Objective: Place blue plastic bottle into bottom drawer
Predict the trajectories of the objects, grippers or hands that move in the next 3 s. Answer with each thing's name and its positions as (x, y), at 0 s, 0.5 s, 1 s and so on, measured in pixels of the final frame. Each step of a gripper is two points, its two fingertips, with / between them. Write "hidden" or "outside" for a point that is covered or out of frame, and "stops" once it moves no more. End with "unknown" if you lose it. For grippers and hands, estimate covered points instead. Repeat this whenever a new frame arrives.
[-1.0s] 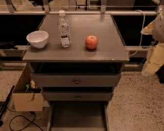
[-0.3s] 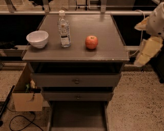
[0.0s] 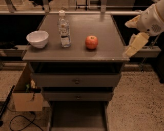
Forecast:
robot gripper: (125, 55)/(125, 24) (107, 46)/(111, 22) (96, 41)/(103, 21) (90, 38)/(98, 19) (83, 36)/(93, 18) (78, 34)/(91, 17) (76, 34)/(89, 18)

